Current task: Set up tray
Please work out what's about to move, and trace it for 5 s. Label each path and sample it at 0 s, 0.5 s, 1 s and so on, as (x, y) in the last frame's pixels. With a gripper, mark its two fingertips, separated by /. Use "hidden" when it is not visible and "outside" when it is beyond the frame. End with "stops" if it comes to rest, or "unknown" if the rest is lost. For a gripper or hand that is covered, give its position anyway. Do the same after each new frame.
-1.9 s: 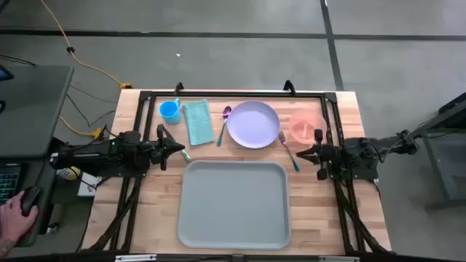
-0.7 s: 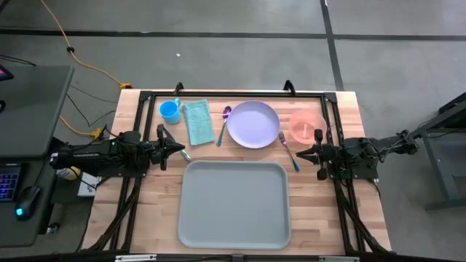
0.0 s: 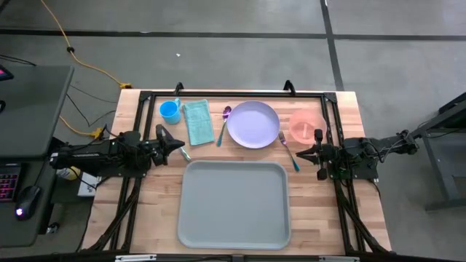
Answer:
robot's left gripper: (184, 143)/(184, 145) (184, 146)/(184, 148) (184, 147)/(184, 149) (184, 140)/(184, 142) (180, 129)/(181, 130) (143, 96)/(144, 97) (130, 74)/(132, 75) (130, 81)/(131, 83) (121, 77)/(123, 78) (129, 78)/(133, 82) (178, 111)/(180, 115)
robot's right gripper: (296, 155)/(296, 155) (296, 155)/(296, 155) (296, 155)/(296, 155) (296, 155)/(296, 155) (301, 142)/(301, 142) (308, 125)/(308, 125) (312, 122)/(312, 122) (313, 101)/(313, 101) (304, 83)/(304, 83) (293, 88)/(293, 88) (287, 94)/(287, 94)

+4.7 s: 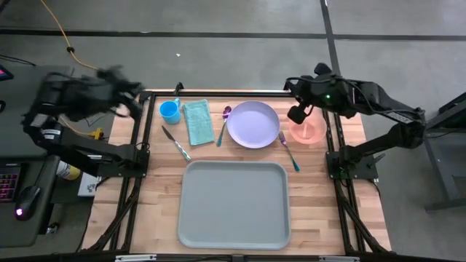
blue mug: (170, 112) (170, 112) (170, 112) (170, 112) (170, 112) (170, 112) (170, 112) (170, 112) (171, 114) (177, 115) (194, 116)
robot's left gripper: (147, 84)/(151, 89) (185, 106)/(187, 108) (169, 92)/(171, 93) (165, 101)/(166, 102) (163, 94)/(169, 100) (163, 95)/(170, 102) (164, 99)/(171, 106) (166, 99)/(171, 105) (167, 106)/(171, 109) (173, 107)/(173, 107) (198, 110)/(198, 110)
robot's right gripper: (289, 88)/(289, 88) (286, 94)/(286, 94) (286, 95)/(286, 95) (285, 98)/(285, 98) (285, 99)/(285, 99) (285, 100)/(285, 100) (285, 100)/(285, 100) (284, 102)/(284, 102) (284, 102)/(284, 102) (282, 107)/(282, 107) (282, 107)/(282, 107)

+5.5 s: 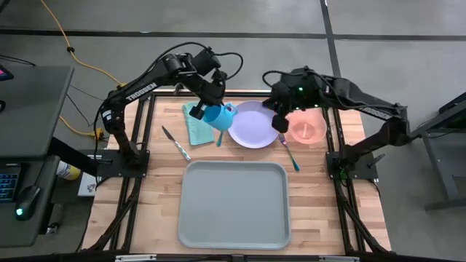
blue mug: (219, 117) (221, 122) (221, 122) (223, 121) (225, 120) (234, 119) (246, 124) (255, 143) (261, 161) (262, 175) (271, 184)
robot's left gripper: (223, 107)/(223, 107) (225, 112)/(225, 113) (226, 112)/(225, 112) (226, 112)/(226, 112) (231, 101)/(226, 112) (216, 94)/(213, 110) (204, 83)/(204, 98) (207, 72)/(208, 87) (210, 77)/(212, 91) stops
robot's right gripper: (261, 107)/(261, 106) (238, 120)/(239, 108) (233, 119)/(234, 110) (234, 114)/(234, 113) (235, 112)/(235, 111) (245, 112)/(245, 111) (265, 116)/(265, 115) (278, 138)/(279, 138) (273, 163)/(274, 163) (277, 174)/(277, 174) (280, 169)/(280, 169)

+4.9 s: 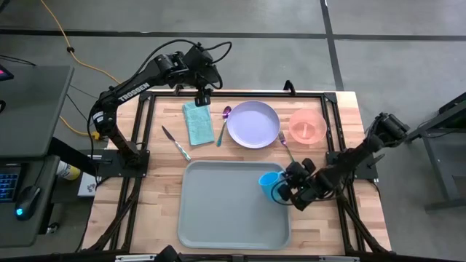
blue mug: (272, 186) (268, 178) (263, 171) (263, 175) (264, 177) (263, 178) (263, 178) (265, 180) stops
robot's right gripper: (282, 172)/(282, 172) (274, 158)/(274, 158) (275, 159)/(275, 159) (275, 164)/(275, 164) (276, 165)/(276, 165) (275, 165)/(276, 164) (276, 170)/(277, 169) (277, 174)/(279, 171) (279, 176)/(282, 171) (281, 171)/(284, 166) (288, 113)/(292, 110)

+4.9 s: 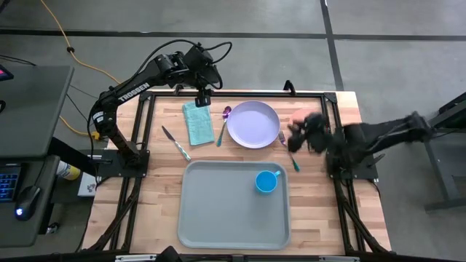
robot's left gripper: (211, 76)/(213, 91) (211, 77)/(213, 91) (208, 81)/(209, 96) (199, 80)/(201, 95) stops
robot's right gripper: (287, 124)/(292, 121) (278, 100)/(281, 97) (265, 89)/(269, 85) (270, 104)/(276, 98) (273, 117)/(279, 111) (270, 118)/(275, 113) (270, 119)/(274, 117) (272, 118)/(272, 118) (272, 118)/(272, 118) (270, 107)/(270, 107) (270, 97)/(270, 97)

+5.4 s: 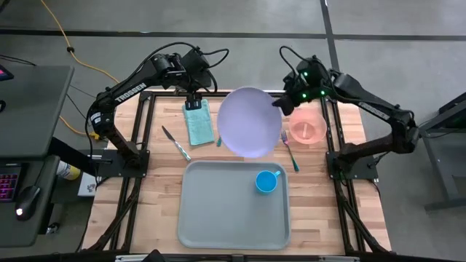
lavender plate: (250, 122) (238, 151) (223, 171) (223, 182) (228, 186) (233, 196) (235, 203) (238, 210) (242, 214) (242, 212) (243, 209)
robot's left gripper: (200, 81)/(201, 95) (206, 80)/(207, 94) (205, 76)/(206, 91) (202, 71)/(204, 86) stops
robot's right gripper: (271, 105)/(271, 105) (261, 128)/(261, 128) (239, 149)/(239, 149) (239, 160)/(239, 160) (244, 161)/(244, 161) (242, 168)/(242, 168) (241, 178)/(241, 178) (244, 181)/(244, 181) (247, 183)/(247, 183) (248, 184)/(248, 184) (251, 181)/(251, 181)

